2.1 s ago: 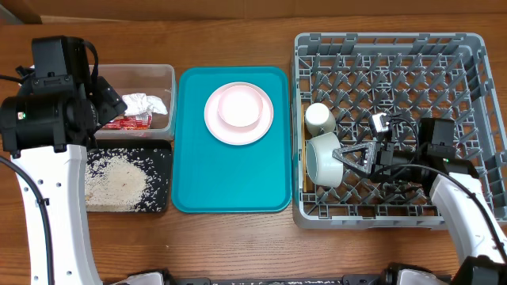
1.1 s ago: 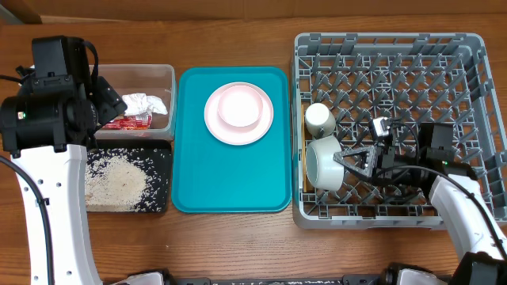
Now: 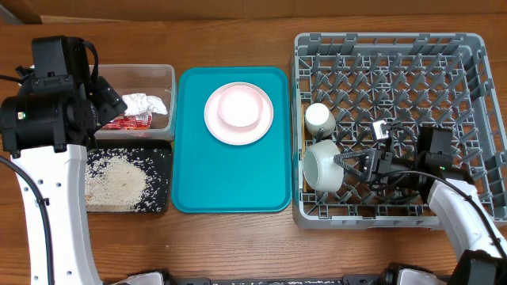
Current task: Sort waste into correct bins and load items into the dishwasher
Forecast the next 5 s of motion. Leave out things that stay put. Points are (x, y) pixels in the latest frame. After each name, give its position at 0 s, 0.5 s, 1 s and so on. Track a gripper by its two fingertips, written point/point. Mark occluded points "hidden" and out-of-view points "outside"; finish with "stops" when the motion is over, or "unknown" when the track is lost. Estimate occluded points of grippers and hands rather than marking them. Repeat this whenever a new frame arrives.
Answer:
robot's right gripper: (335, 159)/(333, 160) (343, 153)/(347, 157) (358, 139)/(366, 147) (339, 143)/(339, 143) (329, 165)/(329, 165) (346, 165)/(348, 165) (341, 139)/(349, 140) (306, 131)/(316, 132) (284, 94)/(305, 96) (278, 87)/(301, 88) (291, 91)/(301, 92)

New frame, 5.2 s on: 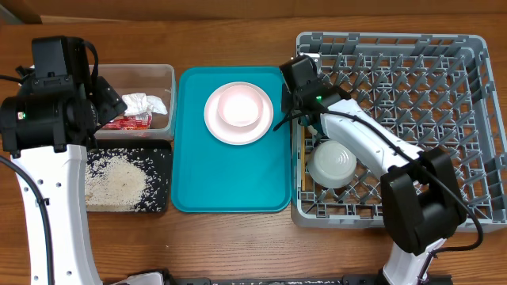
pink bowl: (240, 106) (240, 106) (240, 106) (240, 106) (240, 106) (240, 106) (240, 106) (240, 106) (237, 92) (266, 53) (314, 40)
robot's right gripper: (297, 94)/(301, 95) (298, 96)/(300, 96) (289, 95)/(306, 96) (252, 71)/(273, 65) (208, 106)/(223, 92) (216, 110)/(226, 100) (221, 123)/(230, 115) (225, 125)/(230, 121) (224, 121)/(224, 121) (277, 20)/(277, 20) (311, 28)/(311, 28)

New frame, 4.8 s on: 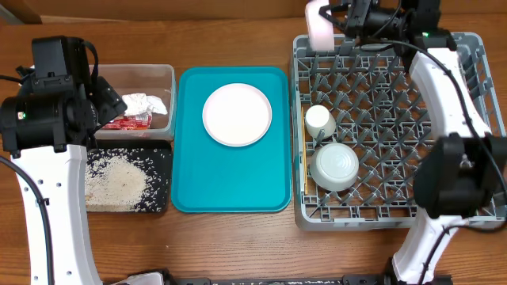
pink bowl: (319, 25) (307, 63) (314, 67) (318, 74) stops
pink plate: (237, 115) (237, 115) (237, 115) (237, 115) (237, 115) (237, 115) (237, 115) (235, 121) (229, 135) (222, 150) (222, 150)
robot's right gripper: (319, 15)/(319, 15) (309, 46)/(309, 46) (322, 50)/(323, 57) (362, 43)/(360, 60) (356, 58)/(367, 70) (246, 102)/(269, 97) (229, 132)/(246, 127) (212, 159)/(228, 152) (194, 185)/(208, 177) (234, 139)/(251, 133) (251, 145)/(267, 141)

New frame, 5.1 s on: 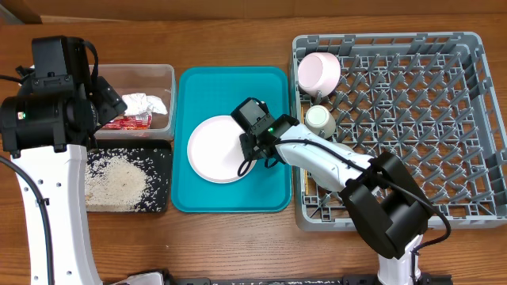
pink plate: (222, 150) (222, 150) (220, 153) (238, 112) (288, 97) (344, 90) (373, 88) (366, 99) (364, 106) stops
robot's right gripper: (250, 147)/(266, 144) (252, 150)/(262, 148) (255, 147)/(256, 147) (270, 108)/(270, 108) (379, 64)/(379, 64) (418, 71)/(418, 71) (400, 87)/(400, 87) (377, 92)/(407, 89) (332, 71)/(378, 71) (300, 80)/(342, 79) (299, 80)/(341, 79)

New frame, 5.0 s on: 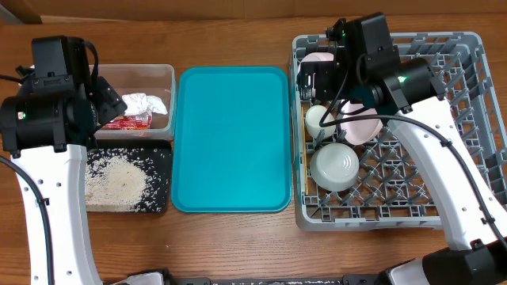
robot's right gripper: (299, 80)/(341, 79) (303, 77)/(346, 75) (351, 87)/(403, 79) (422, 164)/(478, 141) (422, 189)/(475, 173) (387, 165)/(433, 146) (356, 162)/(395, 150) (348, 167)/(384, 159) stops

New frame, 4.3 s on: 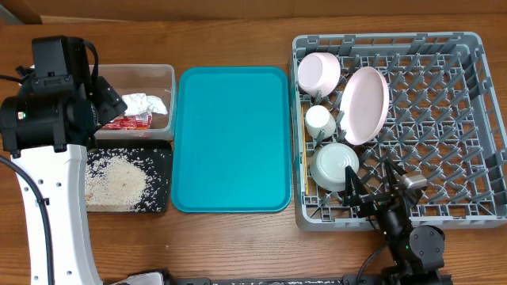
robot's left gripper: (61, 135)/(104, 104) (60, 135)/(103, 103) (52, 187)/(101, 151) (72, 182)/(98, 153) (109, 181)/(105, 159) (96, 161)/(125, 155) (117, 165)/(157, 155) (124, 172)/(166, 164) stops

